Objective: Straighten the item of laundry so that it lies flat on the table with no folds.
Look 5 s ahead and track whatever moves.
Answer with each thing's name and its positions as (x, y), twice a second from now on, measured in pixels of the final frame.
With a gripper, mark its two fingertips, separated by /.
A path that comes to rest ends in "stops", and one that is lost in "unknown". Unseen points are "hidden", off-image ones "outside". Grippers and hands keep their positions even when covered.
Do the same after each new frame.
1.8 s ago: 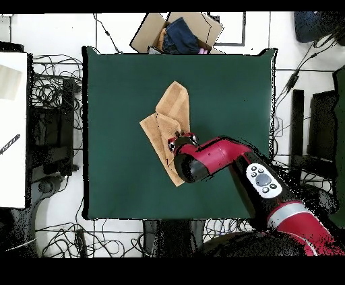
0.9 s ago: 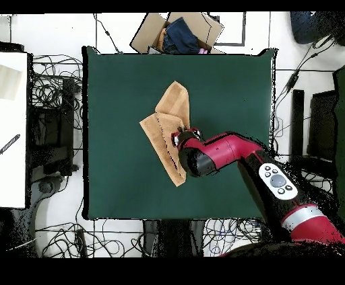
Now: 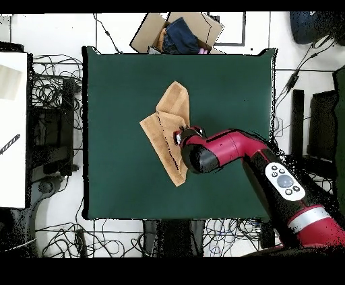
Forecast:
tan towel: (171, 131) (171, 131) (172, 131) (174, 130) (175, 130) (175, 129) (177, 128) (182, 124) (184, 120) stops
gripper: (180, 127)/(180, 127) (182, 125)/(182, 125) (187, 121)/(187, 120) (191, 116)/(191, 116) (189, 113)/(190, 113) (191, 113)/(191, 113) (196, 110)/(196, 110) (204, 101)/(204, 100) (203, 97)/(203, 96) (201, 99)/(202, 99) (211, 103)/(211, 102)

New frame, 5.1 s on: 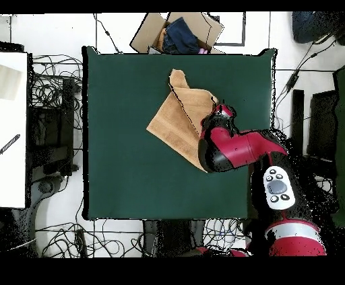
tan towel: (187, 120) (190, 119) (192, 118) (196, 117) (198, 117) (200, 118) (202, 119) (205, 120) stops
gripper: (215, 105)/(215, 104) (223, 109)/(224, 109) (229, 111)/(230, 111) (236, 114)/(237, 114) (238, 117)/(238, 117) (241, 120)/(241, 119) (244, 122)/(246, 121) (249, 128)/(258, 123) (246, 125)/(256, 120) (215, 113)/(223, 106) (209, 109)/(217, 103)

